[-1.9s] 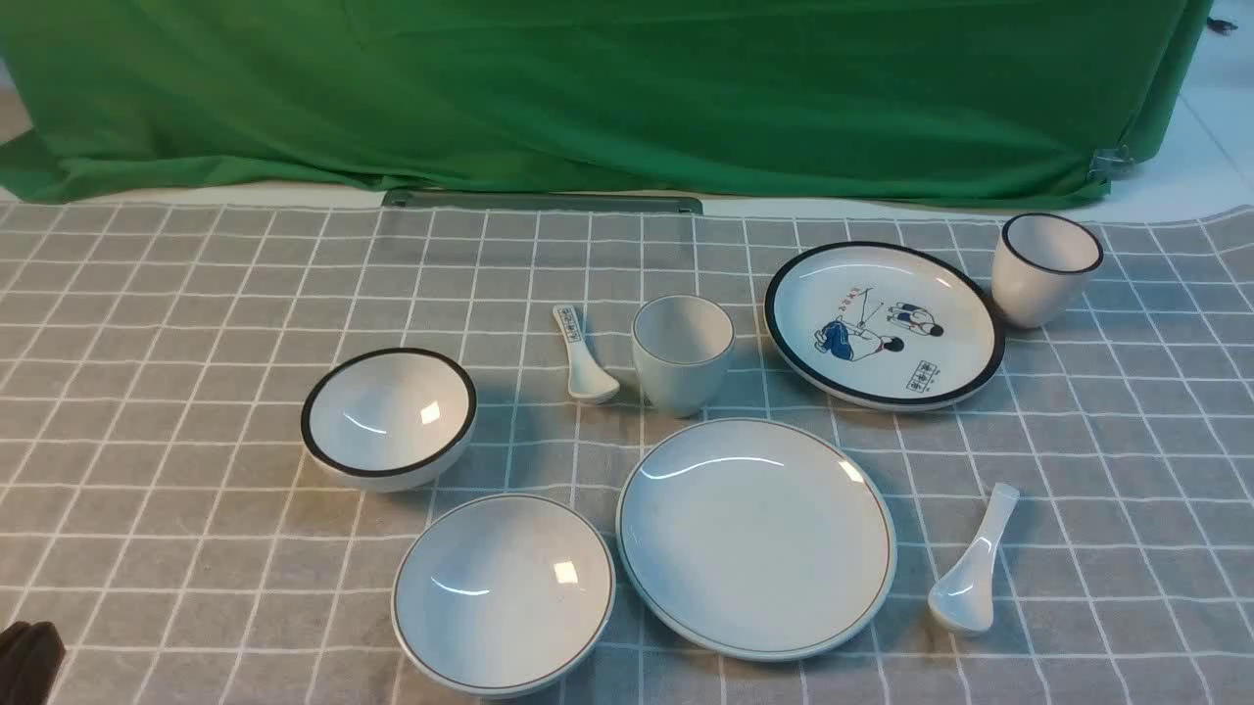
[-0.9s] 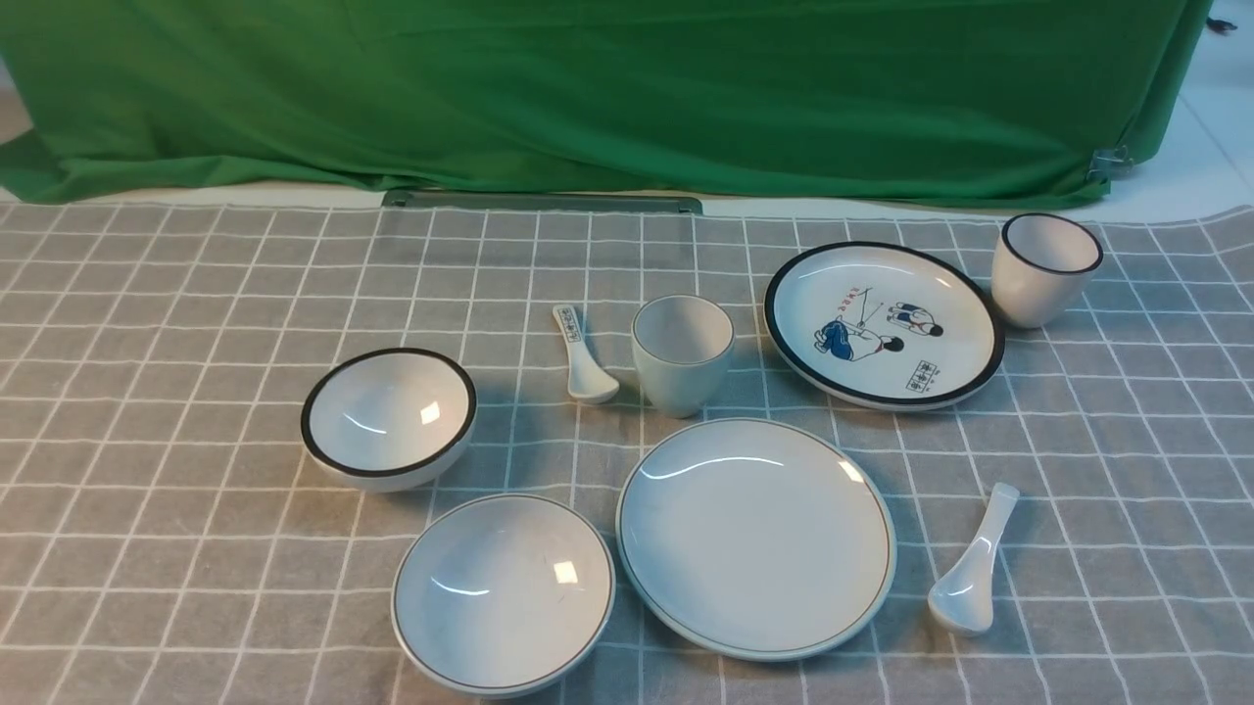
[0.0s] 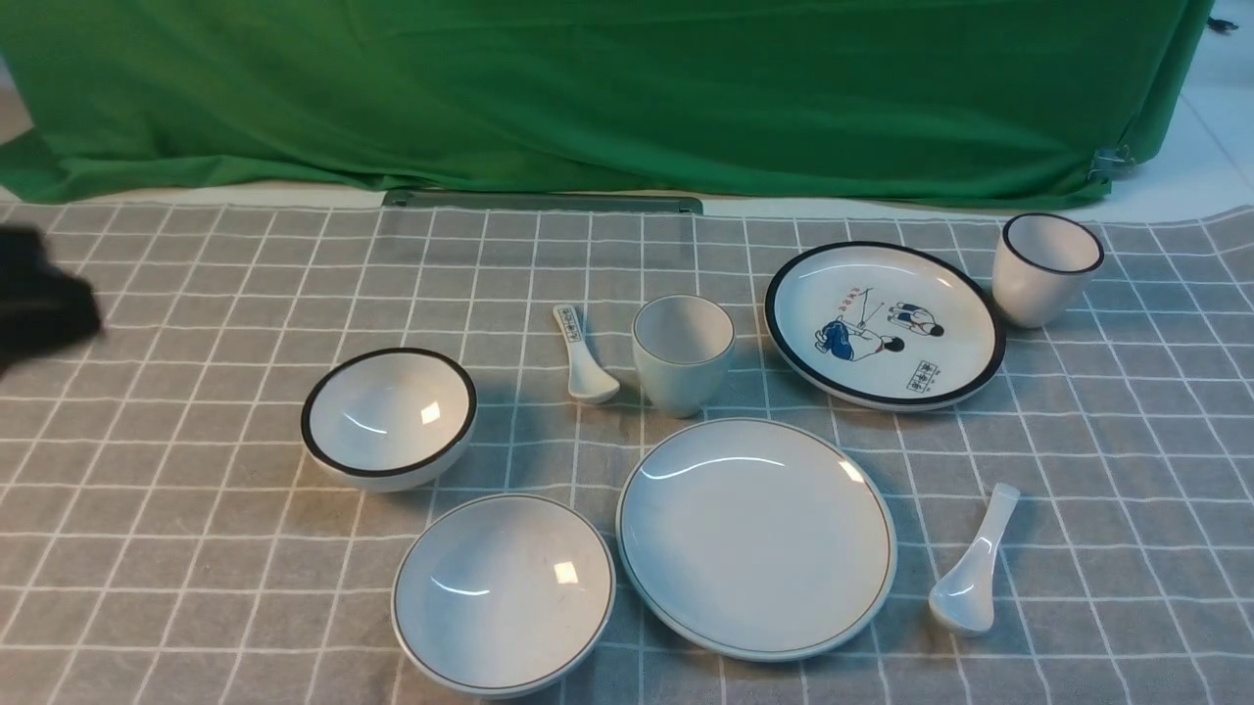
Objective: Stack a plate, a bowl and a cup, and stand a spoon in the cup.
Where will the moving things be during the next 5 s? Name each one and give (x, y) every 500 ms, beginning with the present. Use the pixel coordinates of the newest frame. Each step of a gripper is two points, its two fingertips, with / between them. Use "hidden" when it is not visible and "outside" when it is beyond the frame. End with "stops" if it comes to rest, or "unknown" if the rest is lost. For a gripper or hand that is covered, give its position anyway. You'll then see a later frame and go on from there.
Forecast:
white bowl with thin rim: (504, 593) (504, 593) (504, 593) (513, 551) (774, 425) (772, 515) stops
white cup with thin rim: (682, 354) (682, 354) (682, 354) (682, 354) (682, 354) (682, 354) (682, 354) (682, 354) (687, 308) (741, 320) (771, 457)
robot's left gripper: outside (337, 479)/(337, 479) (371, 503)/(439, 514) (409, 522)/(415, 523) (651, 353)/(655, 354) (682, 450)/(686, 451) (660, 433)/(702, 442) (586, 235)/(665, 232) (615, 289)/(655, 291) (662, 195)/(666, 196) (718, 388)/(721, 389)
robot's right gripper: outside outside (1137, 578)/(1141, 576) (1127, 551)/(1131, 550) (1136, 534)/(1140, 532) (1139, 532)/(1145, 529) (1137, 533)/(1147, 528) (1136, 534)/(1148, 528) (1132, 520)/(1144, 514) (1130, 513)/(1142, 507) (1127, 503)/(1139, 498)

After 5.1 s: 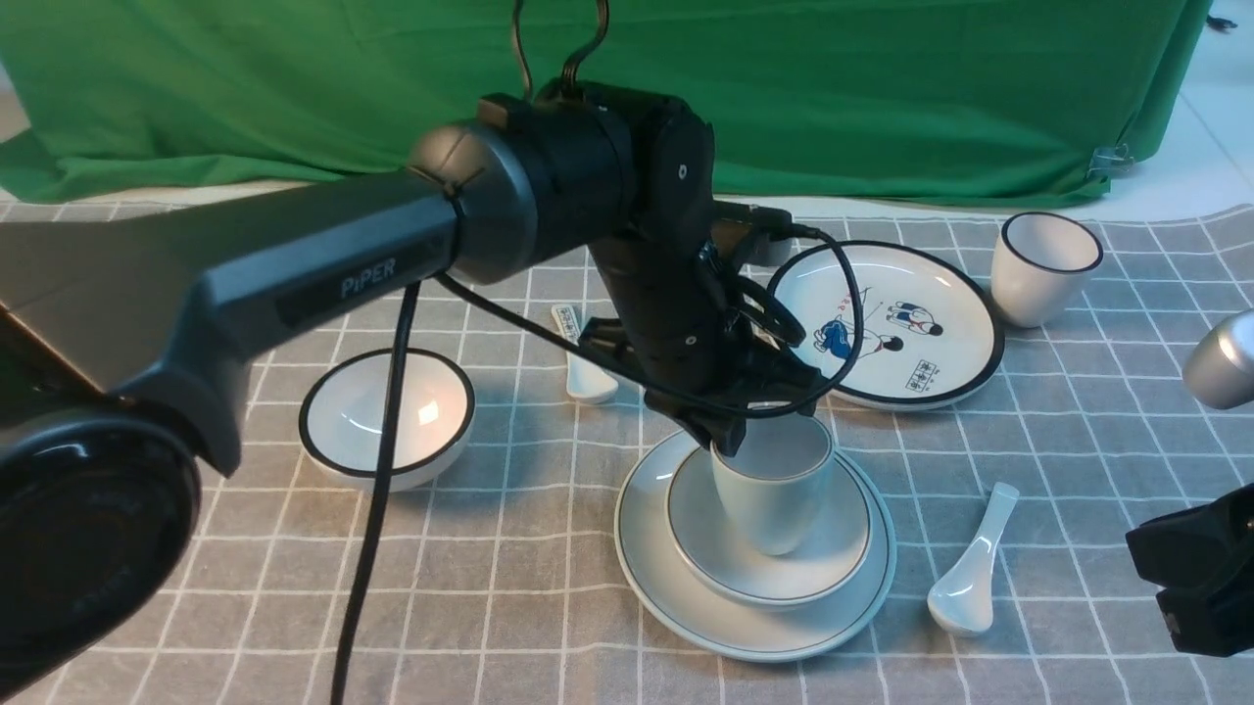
plain white spoon: (974, 562) (974, 562) (974, 562) (976, 562) (990, 562) (1009, 327) (819, 337) (785, 397) (770, 435) stops
robot's left gripper: (719, 393)/(722, 394) (698, 405)/(731, 417) (680, 279)/(723, 294) (535, 377)/(536, 378) (418, 436)/(420, 436) (407, 425)/(409, 425) (413, 405)/(414, 406) (409, 409)/(411, 410) (408, 410)/(410, 410) (317, 328)/(319, 329) (83, 442)/(85, 442)
robot's right gripper: (1127, 502)/(1139, 496) (1123, 494)/(1138, 487) (1250, 480)/outside (1002, 463)/(1076, 466) (947, 491)/(996, 490) (966, 232)/(992, 228) (807, 232)/(834, 224) (744, 319)/(769, 309) (731, 370)/(773, 350) (1028, 353)/(1034, 348) outside

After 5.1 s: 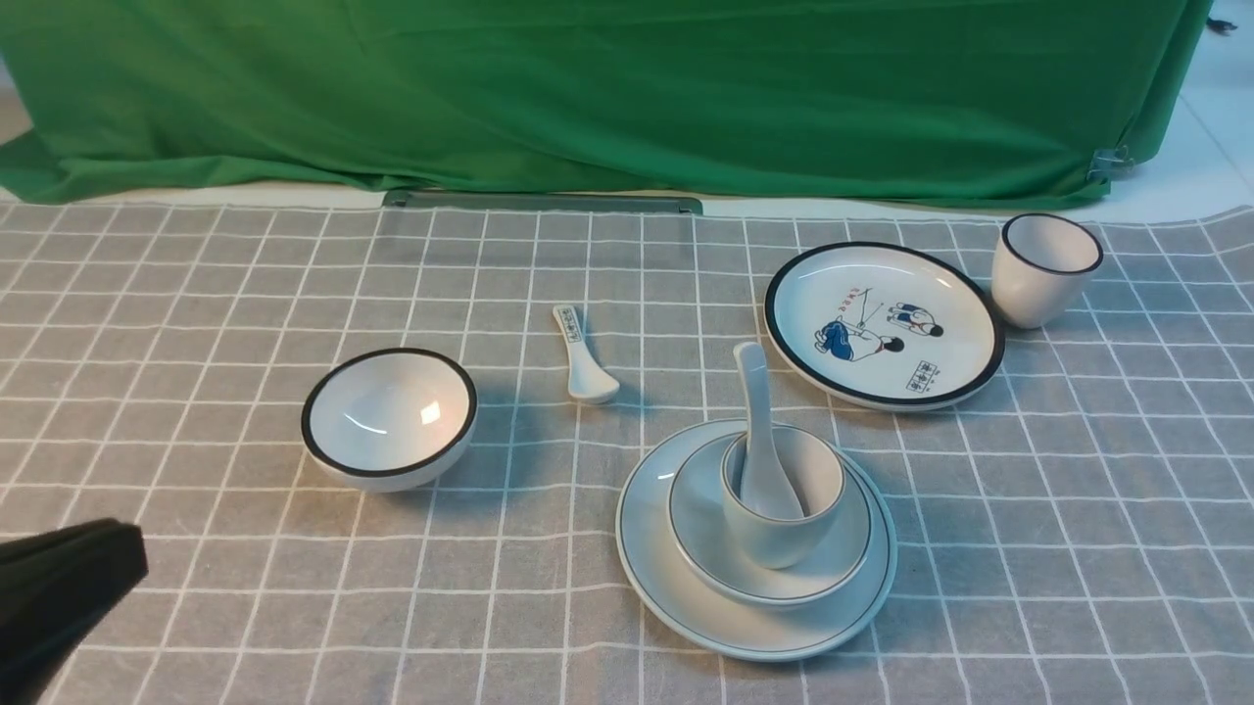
robot's left gripper: (78, 484)/(80, 485) (78, 502)/(80, 502) (90, 510)/(92, 511) outside outside stops

